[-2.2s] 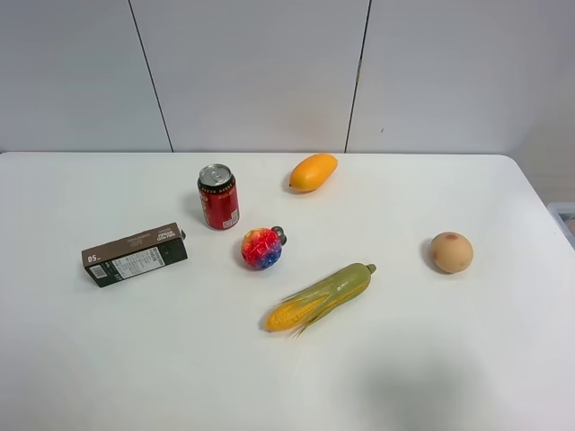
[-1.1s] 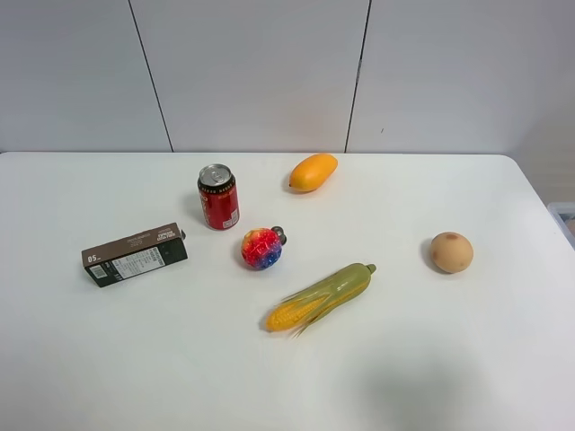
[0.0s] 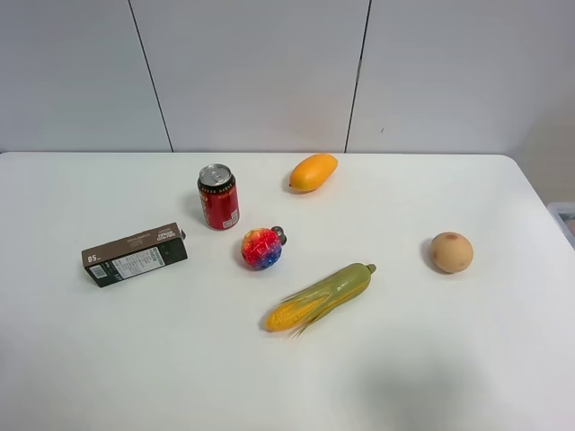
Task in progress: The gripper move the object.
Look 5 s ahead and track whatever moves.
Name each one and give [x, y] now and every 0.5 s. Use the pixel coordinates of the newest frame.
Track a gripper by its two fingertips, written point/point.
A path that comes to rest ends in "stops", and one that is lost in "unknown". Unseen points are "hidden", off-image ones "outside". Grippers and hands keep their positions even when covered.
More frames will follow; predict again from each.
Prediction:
multicolored ball: [261, 249] [261, 249] [261, 249] [261, 249] [261, 249] [261, 249] [261, 249] [261, 249] [261, 248] [265, 225] [295, 151]
black robot gripper: outside outside [88, 115]/[92, 98] [224, 162]/[233, 147] [254, 216]/[267, 201] [272, 253]/[285, 235] [273, 269]/[283, 245] [271, 271]/[280, 246] [264, 265]/[273, 242] [269, 240]/[275, 219] [302, 171]/[305, 148]

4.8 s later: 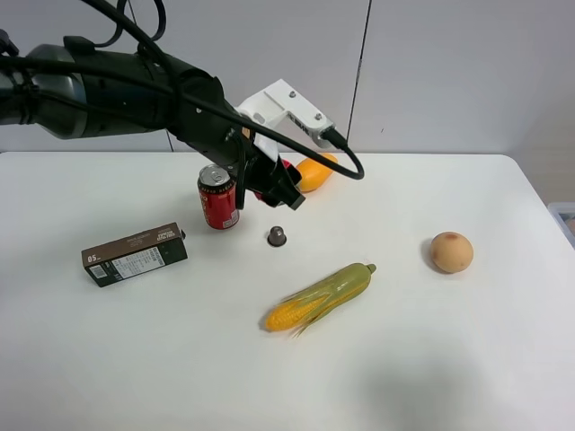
multicolored ball: [274, 180] [326, 123] [365, 119] [372, 155] [363, 195] [361, 202] stops
black robot gripper: [280, 198]/[286, 175] [335, 144]/[334, 120] [374, 139]/[369, 116] [380, 173]/[374, 151] [371, 212]/[364, 189] [369, 217]/[362, 194] [372, 221]/[361, 192] [382, 178]/[375, 149] [356, 89]/[362, 61] [287, 46]/[293, 20] outside

